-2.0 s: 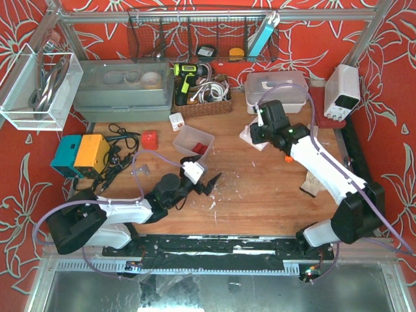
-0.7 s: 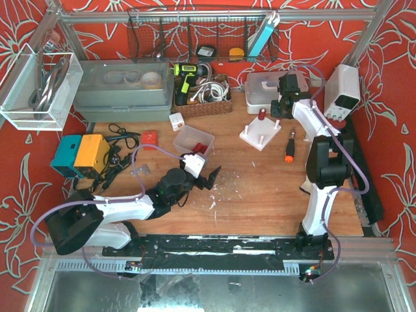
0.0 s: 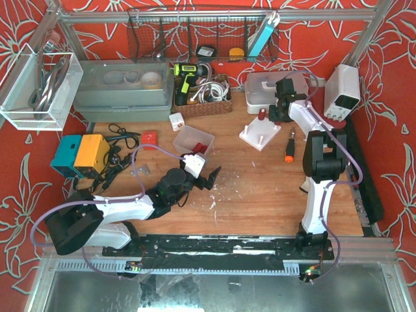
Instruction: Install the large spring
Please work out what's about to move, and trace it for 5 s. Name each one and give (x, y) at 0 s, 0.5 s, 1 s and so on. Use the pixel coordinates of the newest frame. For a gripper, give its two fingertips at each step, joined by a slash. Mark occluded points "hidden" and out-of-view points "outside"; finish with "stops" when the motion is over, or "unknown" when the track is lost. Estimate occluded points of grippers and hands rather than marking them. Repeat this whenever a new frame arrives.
robot's left gripper: (199, 153)/(220, 167) (199, 153)/(220, 167) (195, 150)/(217, 162) (187, 133)/(201, 136) (189, 132)/(197, 134) (191, 140)/(198, 142) (193, 145)/(200, 147) (193, 146)/(200, 148) (190, 146)/(198, 149) (192, 147)/(197, 149) (196, 136)/(202, 138)
robot's right gripper: (275, 118)/(282, 118) (274, 117)/(285, 118) (263, 132)/(284, 135) (252, 153)/(274, 154) (253, 150)/(275, 151) stops

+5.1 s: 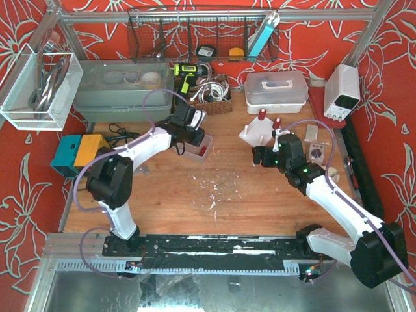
red coil spring: hidden (206, 142) (212, 168) (214, 174) (216, 176) (218, 176) (218, 175) hidden hidden hidden hidden
robot's left gripper: (197, 134)/(203, 136) (207, 140)/(212, 144) (213, 168)/(217, 175) (214, 171)/(218, 178) (216, 173)/(220, 180) (214, 172)/(220, 182) (207, 162)/(222, 184) stops
robot's right gripper: (253, 149)/(276, 150) (251, 148)/(274, 149) (237, 158)/(251, 157) (220, 171)/(231, 167) (213, 178)/(222, 174) (213, 179)/(218, 176) (224, 166)/(230, 163) (257, 139)/(264, 137) (261, 134)/(269, 133) stops

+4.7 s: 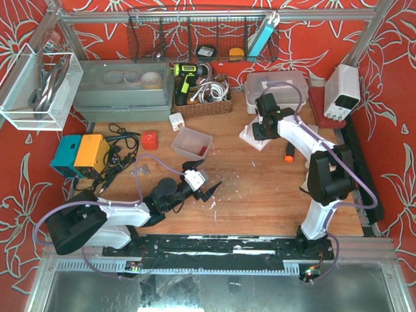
red coil spring: (203, 151) (203, 151) (203, 151) hidden (203, 151) (203, 151) (202, 151) hidden hidden hidden (210, 143)
robot's left gripper: (204, 161)/(221, 182) (204, 161)/(221, 182) (203, 160)/(220, 181) (201, 138)/(222, 151) (192, 136)/(201, 139) (196, 144)/(203, 146) (198, 148)/(205, 150) (197, 150)/(204, 151) (198, 149)/(203, 151) (197, 132)/(203, 134) (207, 138)/(212, 143)
robot's right gripper: (260, 135)/(267, 134) (259, 136)/(267, 135) (258, 131)/(273, 130) (243, 149)/(266, 147) (247, 150)/(271, 148) stops

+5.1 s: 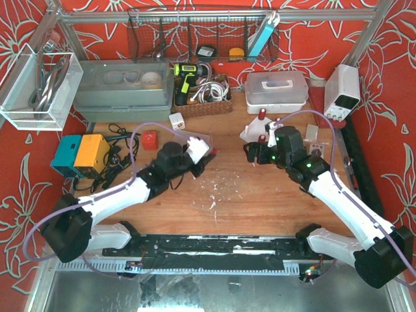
red coil spring: (211, 153) (220, 160) (225, 161) (228, 162) (234, 159) hidden hidden hidden hidden (246, 131) (246, 131)
robot's left gripper: (210, 148)/(215, 154) (222, 159)/(226, 166) (224, 159)/(227, 167) (224, 159)/(228, 168) (210, 149)/(226, 171) (202, 163)/(219, 182) (202, 164)/(218, 183) (202, 162)/(219, 182) (202, 162)/(219, 182) (202, 162)/(219, 182) (198, 161)/(216, 181)
robot's right gripper: (244, 147)/(267, 146) (230, 156)/(239, 155) (220, 163)/(229, 161) (221, 164)/(225, 162) (232, 157)/(238, 155) (246, 135)/(253, 133) (244, 124)/(251, 123) (244, 124)/(251, 123) (244, 125)/(251, 124) (243, 123)/(254, 122) (250, 120)/(270, 119)

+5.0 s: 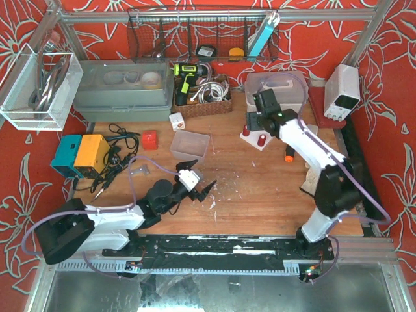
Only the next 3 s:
robot's left gripper: (198, 161)/(216, 181) (164, 147)/(189, 156) (140, 154)/(164, 157) (139, 152)/(162, 155) (140, 149)/(163, 152) stops
robot's right gripper: (251, 120)/(270, 119) (283, 133)/(310, 135) (293, 140)/(319, 142) (294, 135)/(319, 136) (293, 138)/(319, 138) (286, 152)/(310, 152) (286, 151)/(310, 151)

